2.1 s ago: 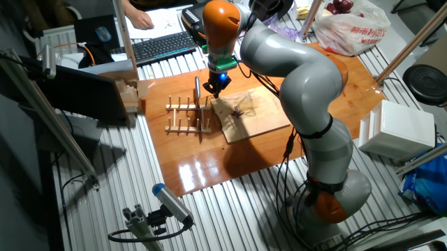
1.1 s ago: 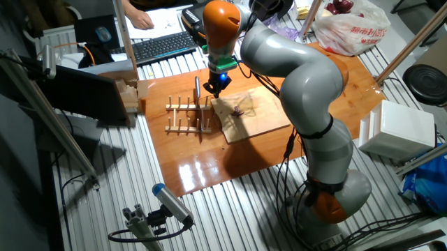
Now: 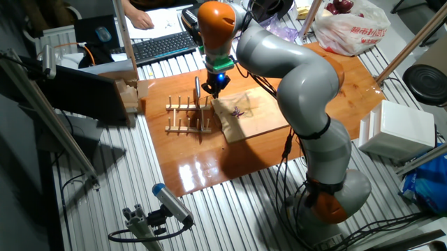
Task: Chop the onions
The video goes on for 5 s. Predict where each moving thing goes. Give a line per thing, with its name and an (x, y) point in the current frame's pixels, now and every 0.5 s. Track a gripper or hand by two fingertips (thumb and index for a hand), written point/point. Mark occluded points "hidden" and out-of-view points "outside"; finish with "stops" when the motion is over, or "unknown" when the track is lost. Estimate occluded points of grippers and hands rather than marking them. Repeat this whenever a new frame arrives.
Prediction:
human hand: (152, 22)/(152, 27) (152, 22)/(152, 27) (152, 22)/(152, 27) (152, 22)/(152, 27) (152, 22)/(152, 27) (152, 22)/(152, 27) (157, 22)/(156, 30) (179, 33)/(179, 40) (177, 36)/(175, 43) (163, 38)/(161, 47) (182, 32)/(182, 40)
gripper: (214, 97)/(215, 97) (213, 97)/(214, 97) (214, 97)/(214, 97) (216, 97)/(217, 97) (222, 97)/(222, 97) stops

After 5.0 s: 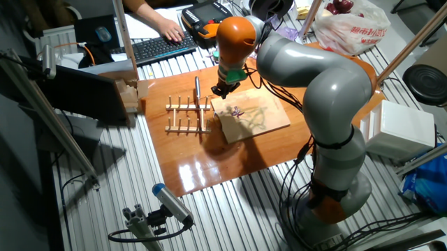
human hand: (182, 32)/(182, 40) (159, 28)/(158, 34) (136, 24)/(135, 29) (116, 22)/(114, 27) (110, 31)/(105, 36) stops

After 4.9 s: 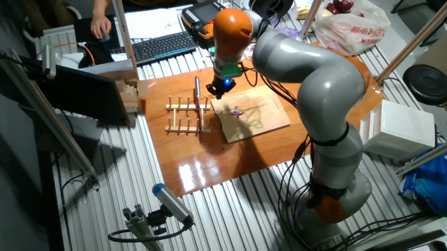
human hand: (110, 30)/(107, 36) (110, 30)/(107, 36) (110, 30)/(107, 36) (110, 30)/(107, 36) (110, 30)/(107, 36) (110, 30)/(107, 36) (110, 30)/(107, 36) (110, 30)/(107, 36) (110, 30)/(107, 36) (112, 29)/(109, 35) (120, 23)/(118, 29)
gripper: (217, 98)/(218, 98) (217, 99)/(217, 99) (218, 98)/(218, 98) (226, 99)/(226, 99) stops

